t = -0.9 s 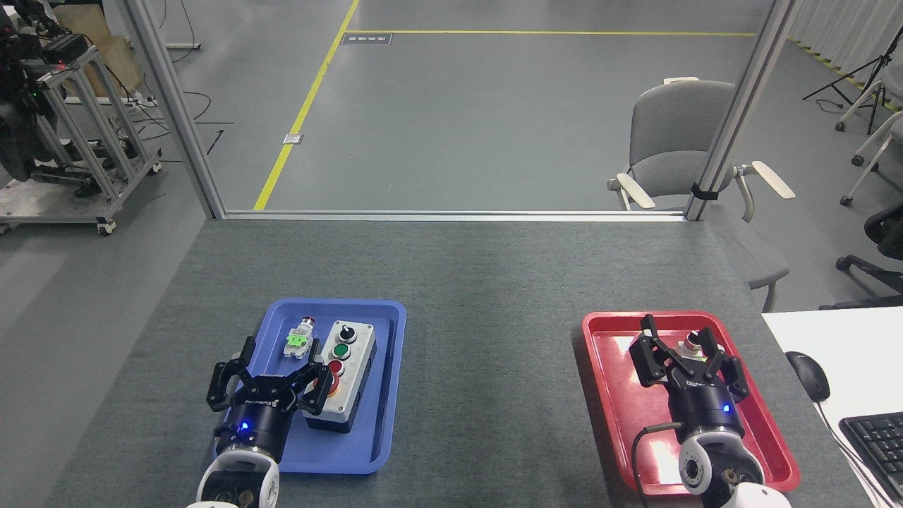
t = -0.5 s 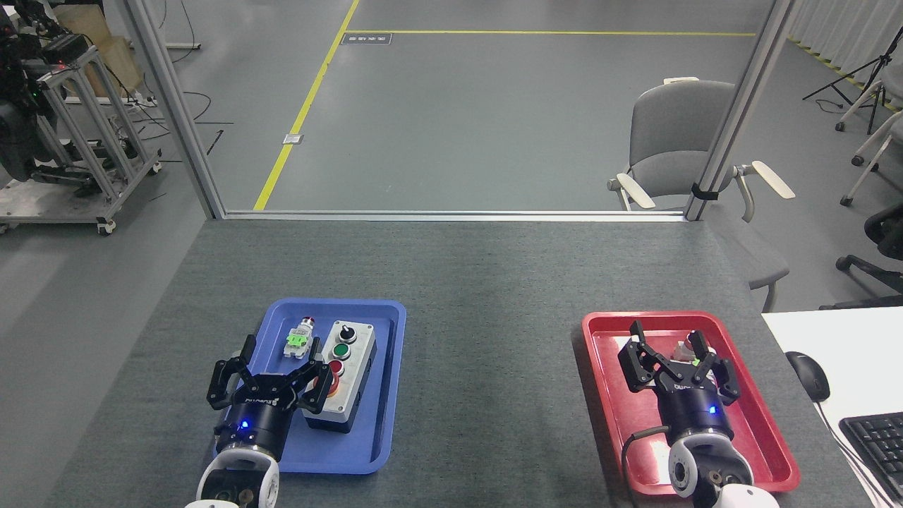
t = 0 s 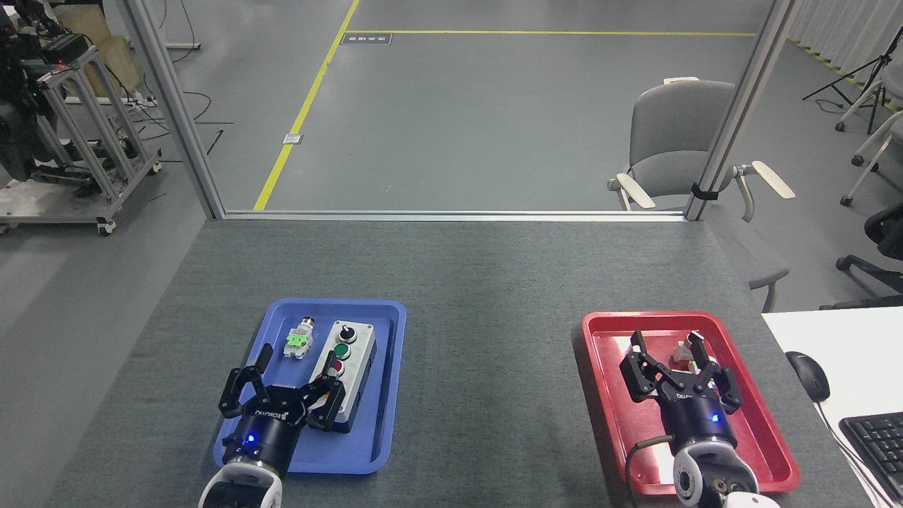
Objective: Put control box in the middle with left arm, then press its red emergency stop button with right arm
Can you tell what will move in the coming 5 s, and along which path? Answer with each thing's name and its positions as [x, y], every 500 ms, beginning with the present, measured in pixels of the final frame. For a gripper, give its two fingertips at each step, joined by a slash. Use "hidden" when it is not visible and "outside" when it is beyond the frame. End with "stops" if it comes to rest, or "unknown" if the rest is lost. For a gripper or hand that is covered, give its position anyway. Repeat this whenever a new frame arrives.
grey control box with buttons: [340, 374] [340, 374] [340, 374] [340, 374] [338, 374] [347, 359] [391, 343] [466, 369] [495, 391] stops
robot's left gripper: [270, 347]/[328, 352] [283, 362]/[342, 368] [299, 379]/[353, 385] [300, 388]/[353, 394] [312, 388]/[346, 390] [335, 377]/[335, 377] [382, 355]/[382, 355] [455, 387]/[455, 387] [486, 404]/[486, 404] [452, 402]/[507, 416] [450, 395]/[507, 410]
robot's right gripper: [692, 343]/[637, 336] [699, 346]/[643, 339] [704, 344]/[648, 337] [709, 343]/[653, 336] [710, 344]/[655, 336] [709, 345]/[654, 336] [711, 345]/[655, 336] [713, 344]/[657, 335] [714, 343]/[659, 334] [717, 342]/[661, 333] [718, 334]/[672, 327]

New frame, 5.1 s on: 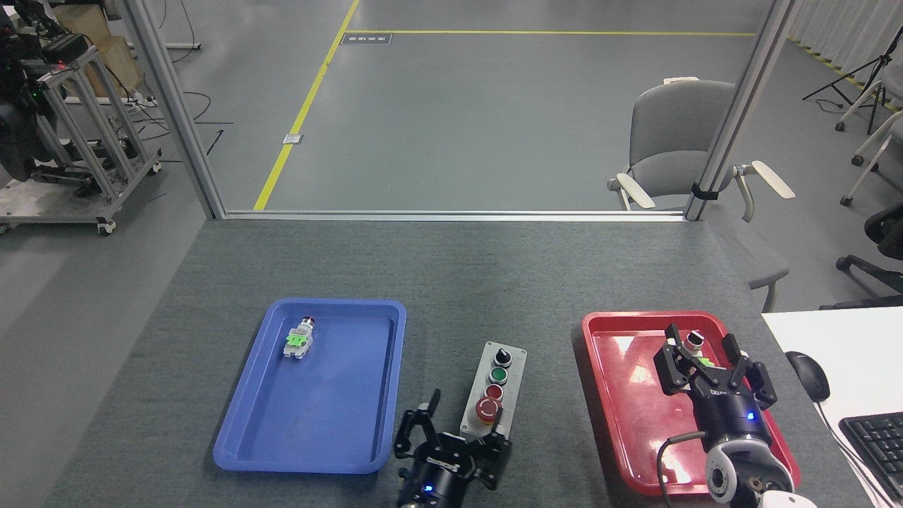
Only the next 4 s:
robot's left gripper: [432, 388]/[490, 402] [275, 357]/[335, 357] [204, 344]/[263, 345] [245, 343]/[299, 346] [271, 347]/[330, 351] [261, 348]/[321, 350] [248, 348]/[309, 347] stops
robot's right gripper: [716, 332]/[677, 326] [625, 317]/[625, 317] [514, 363]/[514, 363] [497, 388]/[497, 388] [482, 387]/[482, 387] [477, 403]/[477, 403] [521, 356]/[479, 377] [656, 303]/[604, 302] [687, 313]/[631, 312]

